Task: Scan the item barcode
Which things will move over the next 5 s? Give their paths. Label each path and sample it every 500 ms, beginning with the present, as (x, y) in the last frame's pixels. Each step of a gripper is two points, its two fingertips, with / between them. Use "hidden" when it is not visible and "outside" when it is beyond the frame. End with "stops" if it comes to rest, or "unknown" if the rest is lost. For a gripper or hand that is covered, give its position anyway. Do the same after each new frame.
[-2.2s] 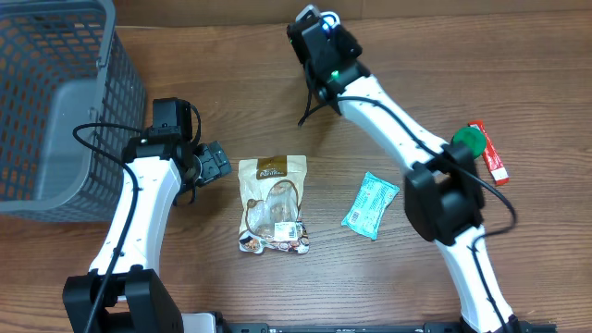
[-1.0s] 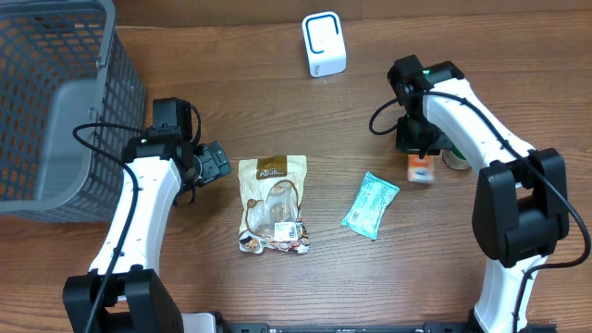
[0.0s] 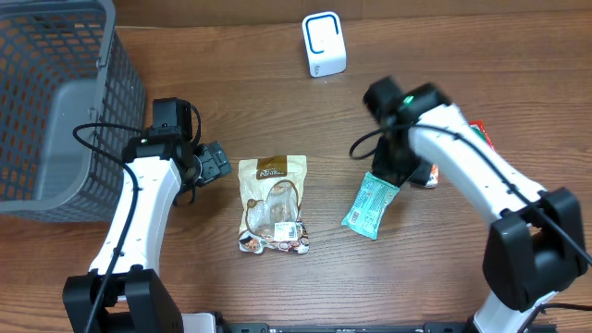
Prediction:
teal wipes packet: (370, 204) (359, 202) (346, 197) (339, 190) stops
robot's right gripper: (387, 176)/(411, 180) (364, 210)/(388, 216) (337, 203)/(354, 210) (335, 182)/(349, 186) (356, 198)/(364, 200) (337, 230)/(345, 232) (347, 177)/(372, 179) (341, 181)/(366, 181) (336, 195)/(359, 194) (336, 194)/(360, 195) (342, 195)/(355, 196)

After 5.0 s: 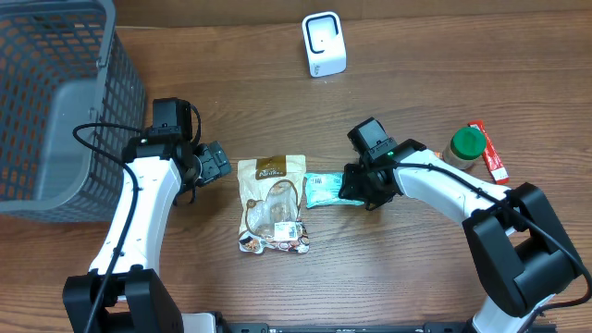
teal wipes packet: (336, 189) (343, 182) (356, 157) (358, 151) (356, 104) (360, 34) (347, 11) (341, 9) (340, 11) (338, 19) (331, 32)
robot's right gripper: (342, 195)/(355, 196) (359, 186)/(360, 186) (379, 157)/(380, 157) (381, 156)/(382, 155) (379, 113)/(380, 113) (389, 20)/(390, 19) (361, 16)/(361, 15) (348, 13)/(349, 12) (348, 16)/(348, 16) (344, 26)/(345, 26) (335, 42)/(335, 41)

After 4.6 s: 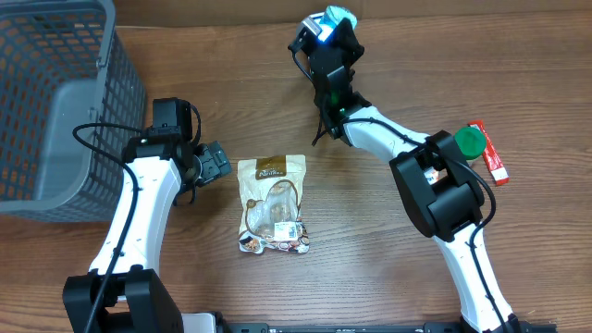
teal wipes packet: (338, 21) (329, 34) (329, 38) (326, 33) (339, 15) (348, 89) (354, 187) (377, 192) (378, 192) (379, 192) (385, 184)
robot's right gripper: (343, 30)/(344, 29) (333, 44)/(333, 44) (328, 54)/(328, 54) (328, 46)/(328, 46) (345, 16)/(346, 16) (353, 99)/(353, 99) (363, 175)/(363, 174) (379, 183)/(411, 167) (350, 180)/(373, 181) (355, 205)/(377, 207) (380, 203)/(402, 204)

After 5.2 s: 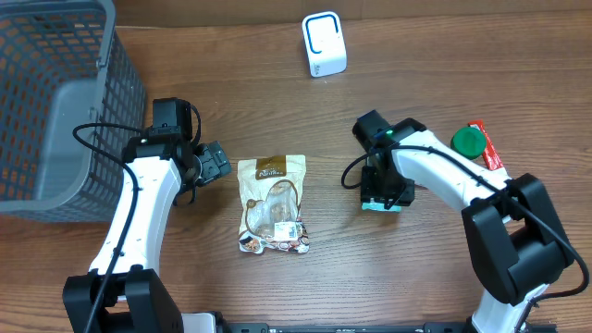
teal wipes packet: (382, 182) (379, 186) (382, 186) (392, 187) (401, 189) (409, 191) stops
robot's right gripper: (366, 203)/(388, 204) (355, 196)/(374, 196) (350, 173)/(356, 173) (372, 180)/(378, 180) (375, 177)/(384, 179) (368, 183)/(378, 184) (388, 204)/(400, 205) (399, 210)/(411, 210) (388, 193)/(393, 194) (373, 171)/(373, 171) (382, 184)/(385, 185)

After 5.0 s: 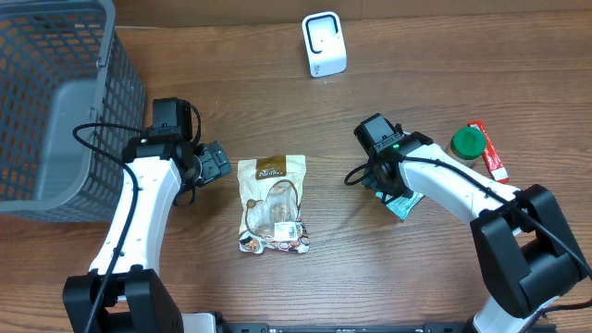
teal wipes packet: (409, 191) (425, 207) stops
beige and brown snack pouch: (273, 204) (273, 204) (273, 204) (273, 204) (273, 204) (273, 204) (273, 204) (273, 204) (277, 204) (284, 205) (290, 206)
robot's left gripper: (183, 182)/(223, 163) (183, 182)/(223, 163) (183, 182)/(223, 163) (183, 182)/(223, 163) (182, 170)/(222, 152) (205, 174)/(234, 159) (225, 178)/(228, 176) (244, 181)/(248, 180) (247, 186)/(251, 185) (291, 170)/(294, 170) (301, 163)/(308, 163)
robot's right gripper: (382, 184)/(385, 185) (403, 199)/(409, 200) (356, 190)/(372, 193) (316, 192)/(343, 193) (321, 197)/(350, 197) (320, 196)/(350, 196) (321, 195)/(351, 195) (321, 196)/(353, 196) (325, 198)/(358, 197) (339, 196)/(376, 198) (344, 195)/(384, 198)

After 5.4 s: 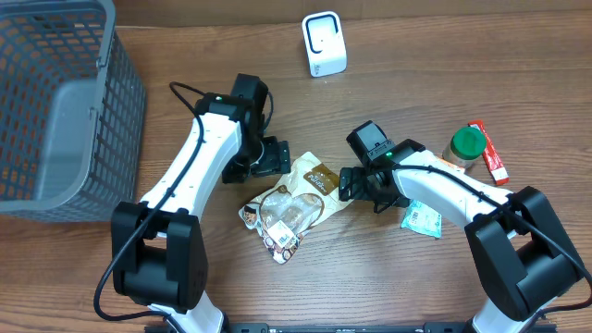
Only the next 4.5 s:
beige and brown snack pouch: (295, 206) (295, 206) (296, 206) (302, 204) (308, 201) (314, 199) (313, 200) (311, 204) (307, 209) (303, 212)
robot's left gripper: (251, 176)/(288, 170) (234, 193)/(273, 183) (246, 208)/(278, 195) (252, 217)/(278, 204) (259, 197)/(276, 189) (267, 191)/(289, 183) (262, 203)/(282, 195) stops
robot's right gripper: (343, 195)/(384, 198) (343, 195)/(384, 198) (343, 195)/(384, 198) (343, 195)/(384, 197) (338, 186)/(375, 186) (335, 190)/(370, 191) (332, 189)/(366, 190) (327, 193)/(361, 193) (318, 200)/(353, 201) (314, 213)/(337, 216)

